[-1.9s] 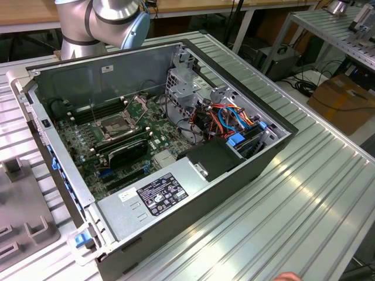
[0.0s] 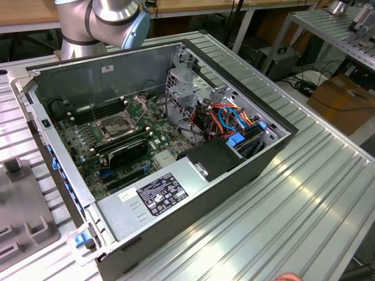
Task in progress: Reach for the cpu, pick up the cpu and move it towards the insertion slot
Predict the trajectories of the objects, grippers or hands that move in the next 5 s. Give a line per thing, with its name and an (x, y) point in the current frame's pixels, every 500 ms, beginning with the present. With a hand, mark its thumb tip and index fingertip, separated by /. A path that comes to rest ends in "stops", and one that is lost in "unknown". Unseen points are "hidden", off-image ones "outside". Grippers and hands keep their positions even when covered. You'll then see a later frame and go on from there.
human hand: (275, 280)/(288, 275) (275, 280)/(288, 275) (275, 280)/(288, 275) (275, 280)/(288, 275) (275, 280)/(288, 275) (275, 280)/(288, 275) (275, 280)/(288, 275) (270, 280)/(284, 273) (264, 279)/(280, 271) stops

